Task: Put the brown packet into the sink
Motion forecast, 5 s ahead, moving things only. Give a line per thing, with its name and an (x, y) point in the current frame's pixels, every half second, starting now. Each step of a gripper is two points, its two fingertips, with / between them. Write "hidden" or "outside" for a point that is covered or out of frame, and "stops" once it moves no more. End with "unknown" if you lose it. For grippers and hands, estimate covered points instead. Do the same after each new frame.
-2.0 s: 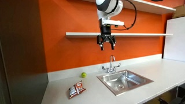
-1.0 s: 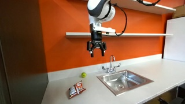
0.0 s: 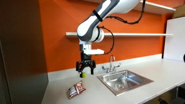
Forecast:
brown snack packet: (77, 90) (77, 90) (77, 90) (77, 90) (77, 90) (77, 90) (77, 90) (76, 90) (77, 89) (76, 87) (75, 81)
gripper: (92, 74)/(82, 77) (88, 78)/(78, 81) (84, 82)/(74, 86) (80, 84)/(71, 89) (80, 84)/(71, 88) (79, 84)/(70, 88) (79, 86)/(72, 88) (76, 86)/(75, 87) (77, 86)/(76, 86) (76, 84)/(76, 84) (75, 78)/(75, 78)

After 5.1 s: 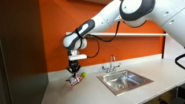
brown snack packet: (75, 79) (81, 75) (91, 71) (102, 69) (111, 68) (116, 68) (120, 70) (120, 73) (121, 77) (121, 80) (121, 84)
gripper: (75, 77)/(75, 77) (80, 73)/(80, 73) (91, 69)/(91, 69) (102, 66)/(102, 66) (110, 65)/(110, 65) (116, 65)/(116, 65) (119, 67)/(119, 67) (119, 71)/(119, 71) (120, 75)/(120, 75) (120, 78)/(120, 78) (120, 82)/(120, 82)

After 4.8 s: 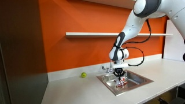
brown snack packet: (121, 83) (121, 85) (121, 86) stops
gripper: (120, 80)/(120, 80) (120, 83)/(120, 83) (121, 84)/(120, 84) (121, 84)/(121, 84) (122, 84)/(120, 84) (124, 83)/(118, 84) (124, 80)/(116, 81) (123, 78)/(115, 78) (124, 77)/(115, 78) (127, 76)/(118, 77) (130, 75)/(121, 77)

